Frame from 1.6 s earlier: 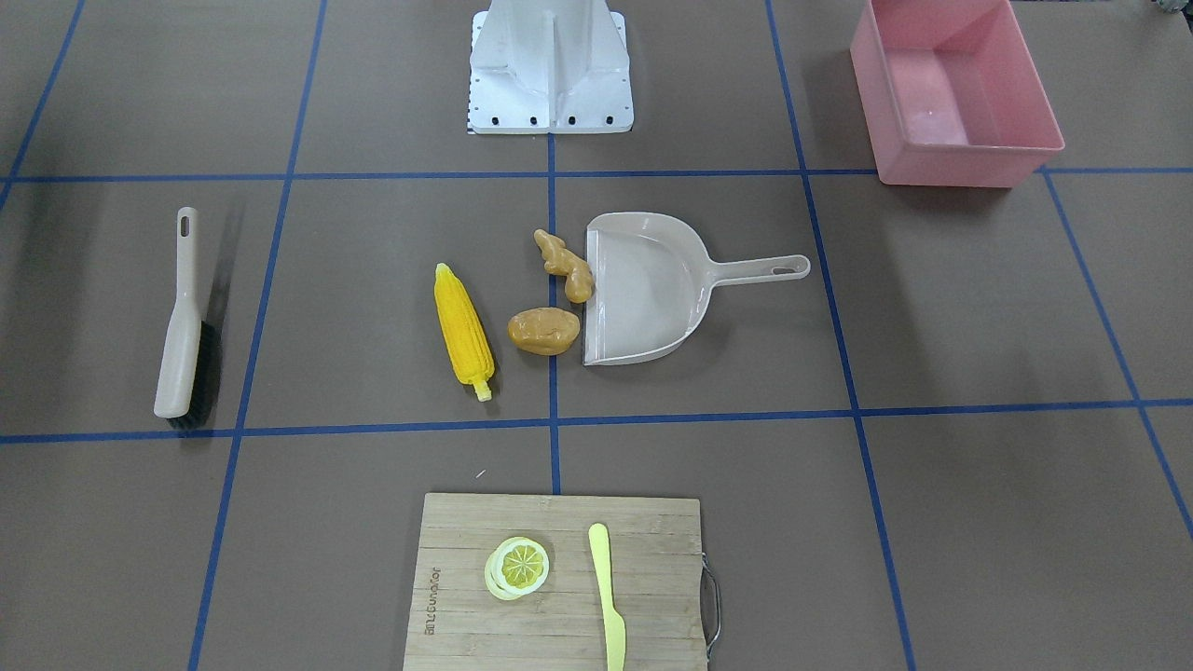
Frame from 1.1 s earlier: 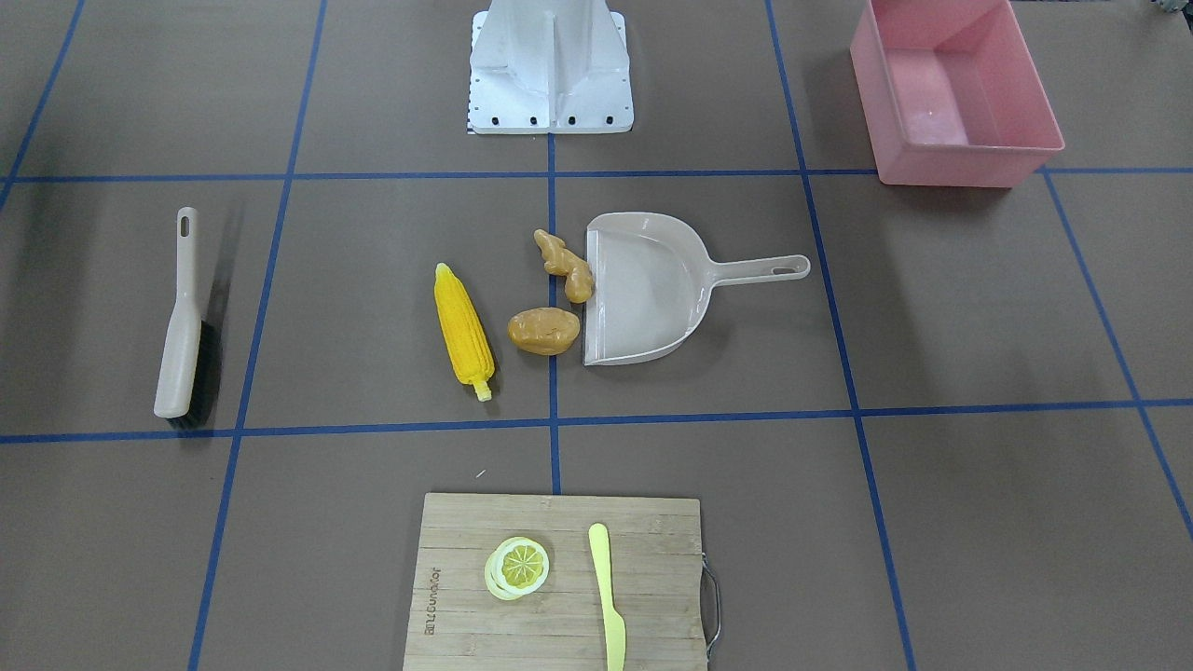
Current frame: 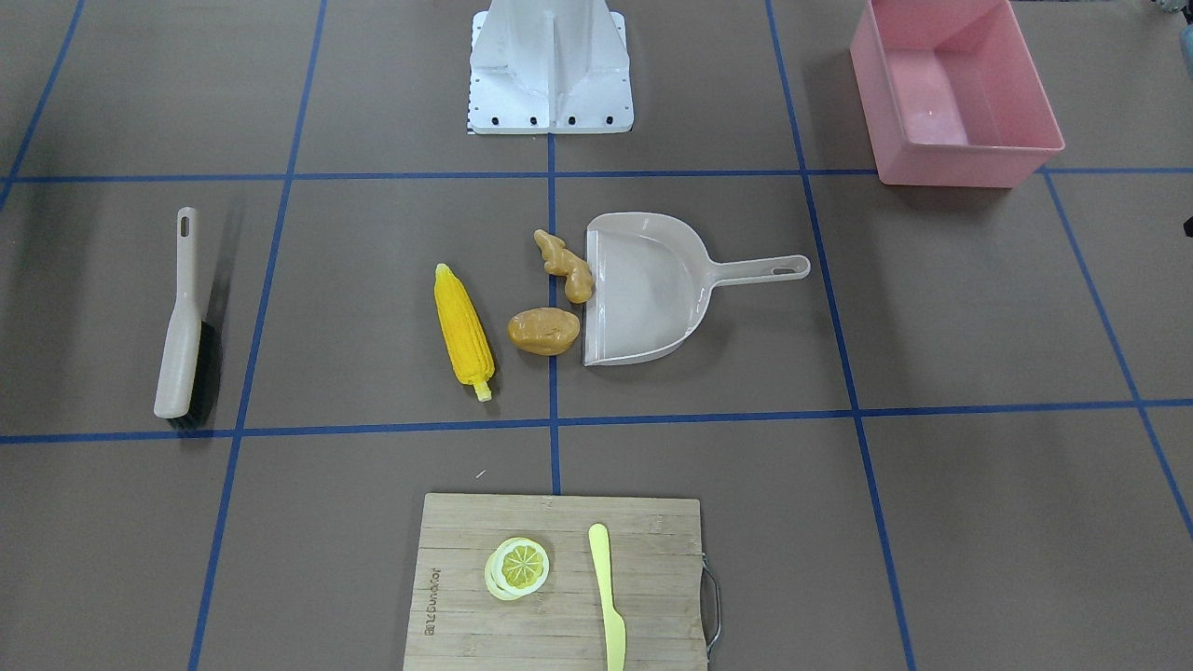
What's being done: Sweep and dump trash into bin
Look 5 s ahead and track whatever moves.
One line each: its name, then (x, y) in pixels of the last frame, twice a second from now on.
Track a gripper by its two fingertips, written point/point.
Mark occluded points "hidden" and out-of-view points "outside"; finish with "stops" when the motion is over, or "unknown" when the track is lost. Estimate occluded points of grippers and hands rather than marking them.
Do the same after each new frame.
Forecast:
robot's left gripper: outside/(1179, 232) (1172, 263)/(1098, 228) (1096, 270)/(1029, 228) (990, 264)/(953, 210) (881, 264)/(869, 210) (827, 286)/(819, 232) (790, 290)/(780, 236) (785, 302)/(773, 250) (774, 308)/(764, 256) (760, 303)/(751, 252) (751, 294)/(744, 242)
robot's right gripper: outside outside (7, 282)/outside (152, 264)/(79, 277) (194, 266)/(124, 281) (224, 276)/(157, 290) (240, 274)/(176, 286) (243, 265)/(180, 274) (235, 264)/(184, 270) (217, 260)/(192, 263) (214, 260)/(196, 262)

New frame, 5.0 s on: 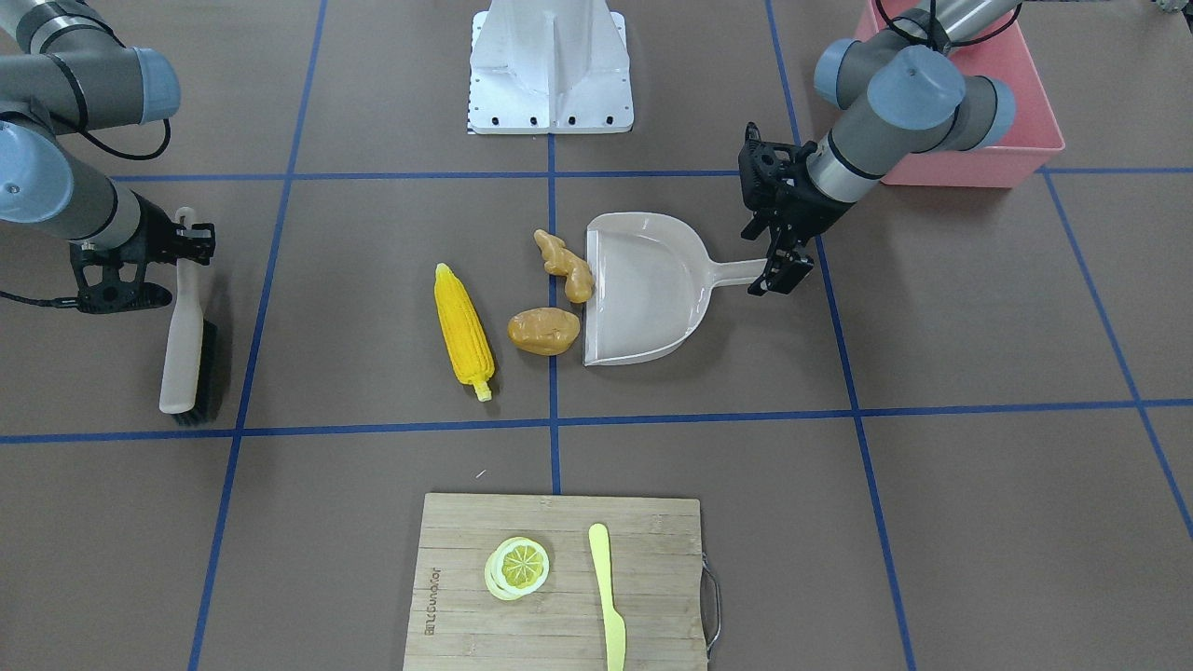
white hand brush with black bristles: (186, 334) (193, 323) (248, 327) (304, 329) (352, 326) (396, 325) (431, 326) (466, 319) (502, 303) (538, 287) (562, 275)
yellow corn cob: (462, 330) (462, 330) (462, 330) (462, 330) (462, 330) (467, 329) (479, 327) (501, 322) (534, 313) (568, 304) (594, 293)
brown potato: (542, 332) (542, 332) (542, 332) (542, 332) (542, 332) (542, 332) (542, 332) (555, 327) (582, 317) (609, 306) (635, 303)
tan ginger root: (565, 265) (565, 265) (565, 265) (565, 265) (565, 265) (565, 265) (565, 265) (569, 261) (577, 252) (585, 244) (613, 234)
robot's right gripper: (214, 260)/(196, 262) (222, 246)/(203, 248) (262, 254)/(243, 257) (323, 243)/(304, 247) (370, 235)/(352, 239) (393, 243)/(375, 248) (429, 251)/(411, 255) (464, 242)/(447, 245) (505, 230)/(488, 234) (537, 219)/(520, 222) (564, 209)/(547, 212)

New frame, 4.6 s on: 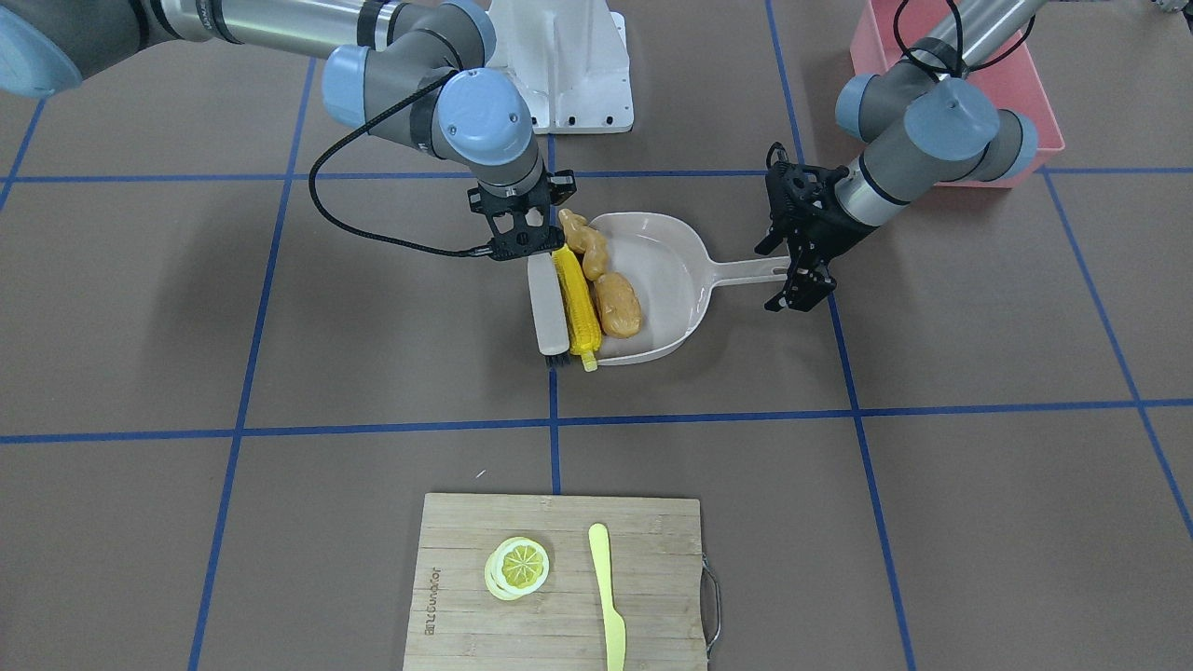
white hand brush with black bristles: (546, 283) (567, 273) (582, 269) (596, 266) (610, 261) (619, 249) (626, 239) (539, 242) (445, 265) (404, 277) (314, 289)
white dustpan: (662, 285) (662, 285) (662, 285) (662, 285) (662, 285) (662, 285) (662, 285) (662, 285) (663, 292) (665, 301) (695, 293)
yellow corn cob: (576, 302) (600, 290) (614, 288) (627, 286) (637, 285) (636, 285) (636, 285) (634, 285) (634, 292) (637, 303) (668, 296)
brown potato: (615, 304) (641, 302) (654, 301) (665, 299) (675, 298) (676, 297) (677, 296) (677, 296) (677, 301) (681, 309) (713, 299)
tan ginger root: (587, 242) (621, 232) (635, 232) (647, 234) (656, 235) (656, 235) (656, 235) (656, 235) (655, 240) (651, 249) (677, 241)
robot's right gripper: (544, 216)/(527, 220) (568, 207)/(551, 211) (589, 201)/(572, 205) (606, 199)/(589, 203) (622, 195)/(606, 199) (632, 187)/(616, 192) (640, 161)/(624, 167) (565, 157)/(548, 162) (468, 182)/(450, 186) (391, 198)/(371, 201) (264, 207)/(242, 208)

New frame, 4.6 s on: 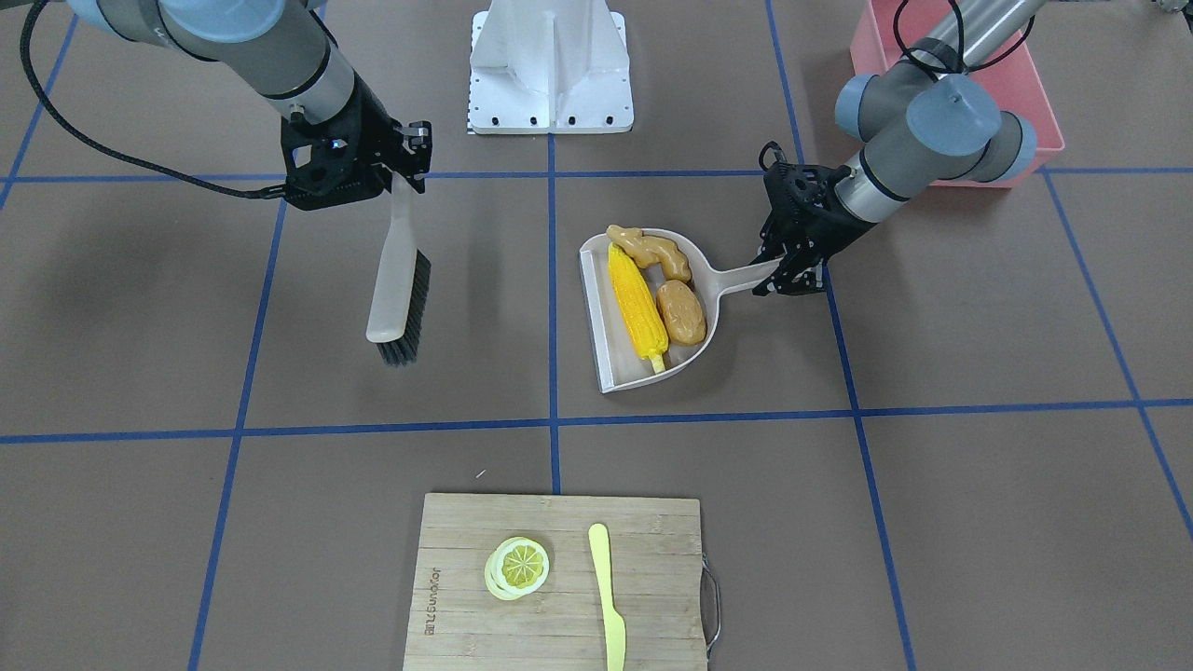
white hand brush with black bristles: (397, 280) (289, 292) (180, 304) (115, 305) (82, 296) (54, 287) (53, 270) (53, 252) (54, 236) (67, 232) (78, 229)
white dustpan: (665, 304) (704, 289) (742, 275) (820, 248) (930, 213) (1027, 175) (1031, 119) (1035, 64) (1037, 14) (1026, 6) (1016, 0)
yellow corn cob: (638, 306) (678, 293) (718, 280) (799, 255) (911, 222) (1011, 185) (1014, 125) (1018, 64) (1020, 10) (1010, 5) (999, 12)
brown potato: (682, 311) (723, 295) (763, 279) (842, 250) (952, 209) (1050, 167) (1054, 109) (1059, 51) (1062, 0) hidden hidden
tan ginger root: (651, 252) (685, 237) (719, 223) (790, 200) (889, 171) (977, 145) hidden hidden hidden hidden hidden
robot's left gripper: (756, 294)/(750, 274) (776, 284)/(769, 265) (842, 246)/(830, 228) (932, 199)/(915, 182) (1017, 159)/(997, 144) (1080, 112)/(1058, 99) (1095, 32)/(1076, 20) outside outside outside outside
robot's right gripper: (365, 201)/(345, 203) (240, 211)/(217, 212) (169, 218)/(146, 220) (129, 207)/(109, 208) (104, 207)/(86, 209) (96, 210)/(78, 213) (88, 199)/(70, 201) (91, 169)/(75, 171) (95, 162)/(78, 164) (105, 158)/(89, 160) (112, 158)/(96, 160)

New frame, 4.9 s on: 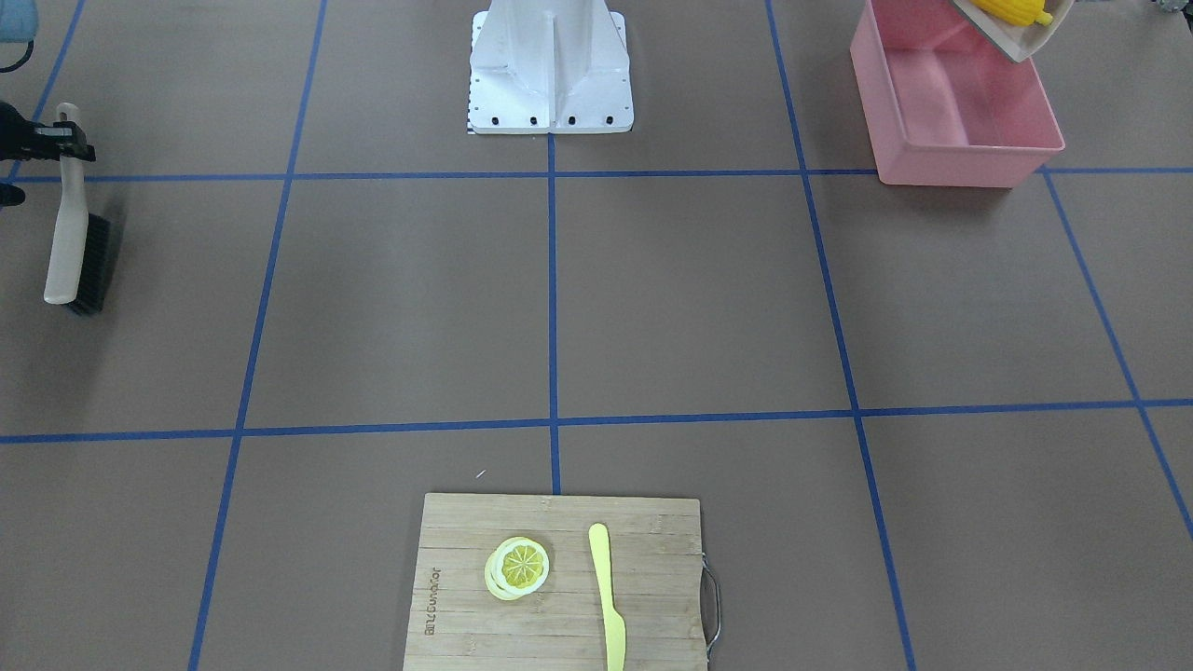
white dustpan: (1018, 0) (1011, 0) (1004, 0) (1002, 5) (1012, 22) (1011, 46) (920, 122) (828, 194) (733, 249) (687, 278) (676, 287)
yellow corn cob: (1003, 0) (984, 53) (964, 106) (951, 144) (951, 144) (951, 144) (951, 144) (951, 144) hidden hidden hidden
robot's left gripper: outside outside outside outside outside (1104, 12)/(1083, 0) (1066, 113)/(1047, 99) (931, 177)/(921, 160) (814, 249)/(809, 230) (777, 299)/(774, 279) (762, 304)/(760, 284)
robot's right gripper: (111, 158)/(95, 160) (121, 156)/(90, 160) (126, 155)/(86, 160) (132, 151)/(76, 159) (119, 148)/(61, 158) (58, 163)/outside outside outside outside stops

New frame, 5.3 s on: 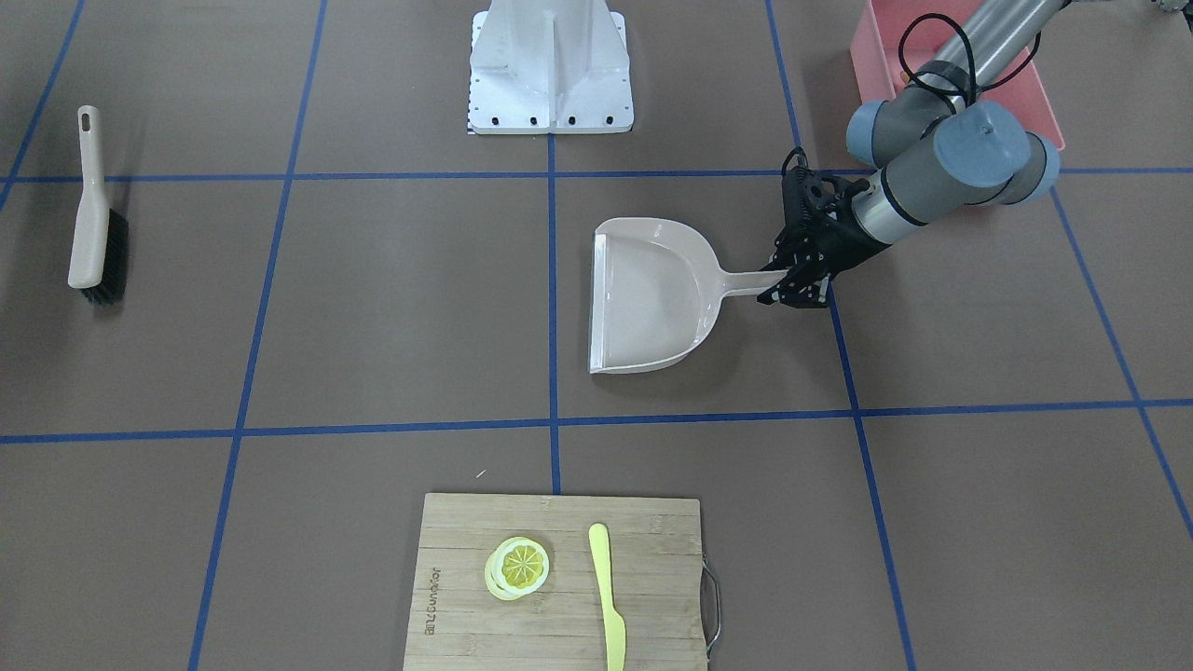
robot's left gripper: (760, 301)/(759, 282) (760, 306)/(759, 275) (784, 311)/(778, 256) (933, 291)/(900, 235) (1087, 282)/(1019, 238) (1185, 262)/(1114, 252) outside/(1180, 256) outside outside outside outside

